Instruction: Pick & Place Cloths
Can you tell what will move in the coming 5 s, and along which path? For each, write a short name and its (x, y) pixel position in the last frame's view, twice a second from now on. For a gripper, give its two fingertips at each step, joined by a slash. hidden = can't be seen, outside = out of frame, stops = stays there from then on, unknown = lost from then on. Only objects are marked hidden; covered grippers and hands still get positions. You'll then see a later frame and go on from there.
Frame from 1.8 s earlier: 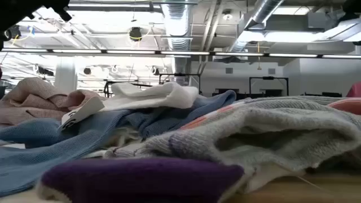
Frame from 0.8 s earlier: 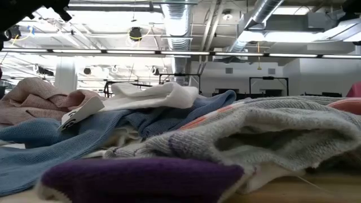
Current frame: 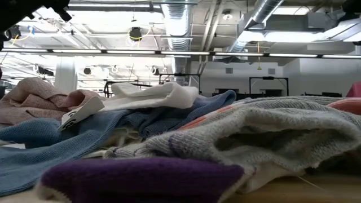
robot's right gripper: outside outside outside outside/(273, 11) (267, 36)/(282, 42) (265, 77)/(283, 80) (248, 99)/(266, 105) (241, 100)/(261, 109) (225, 112)/(245, 122) (234, 124)/(236, 125) (235, 79)/(236, 80)

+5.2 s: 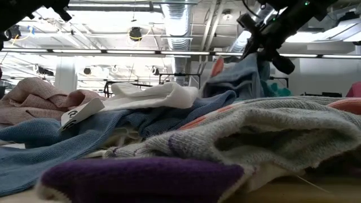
teal garment with drawstrings: (274, 92) hidden hidden hidden hidden hidden hidden hidden (302, 97) (288, 85) (275, 73)
light blue denim garment: (236, 83) (261, 103) (254, 99) (255, 96) (256, 96) (257, 96) (258, 96) (258, 95) (259, 93) (259, 94) (258, 96)
robot's right gripper: (236, 67)/(238, 68) (257, 101)/(259, 102) (241, 97)/(248, 101) (256, 74)/(269, 85) (285, 99)/(291, 101) (295, 119)/(298, 119) (305, 137)/(307, 137) (298, 120)/(299, 120) (298, 96)/(299, 96) (290, 78)/(292, 78) (279, 48)/(281, 49)

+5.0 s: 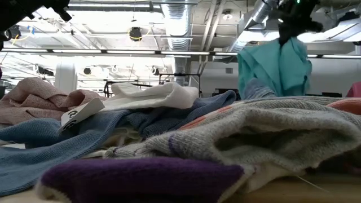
teal garment with drawstrings: (275, 73) (238, 24) (200, 14) (181, 5) (169, 0) hidden (200, 14) (200, 15) (199, 16) (199, 17) (192, 16)
robot's right gripper: (279, 48)/(281, 49) (254, 5)/(255, 6) outside outside outside outside outside outside outside outside outside

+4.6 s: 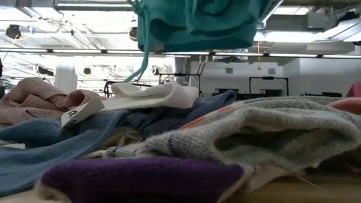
teal garment with drawstrings: (199, 17) (190, 16) (182, 15) (175, 8) hidden hidden hidden hidden hidden hidden hidden

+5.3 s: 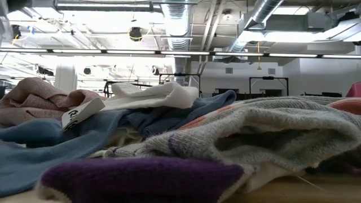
teal garment with drawstrings: hidden (12, 69) (11, 78) (12, 70) (12, 70) (12, 70) (14, 73) (14, 77) (11, 90) hidden hidden
clear plastic bag: (2, 24) (28, 61) (26, 70) (27, 70) (27, 70) (27, 70) (29, 70) (29, 70) (25, 70) (11, 52) (5, 42)

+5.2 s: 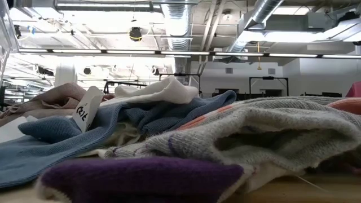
robot's right gripper: outside outside outside outside outside outside outside outside (246, 37)/(257, 52) (265, 94)/(273, 95) (279, 133)/(286, 132)

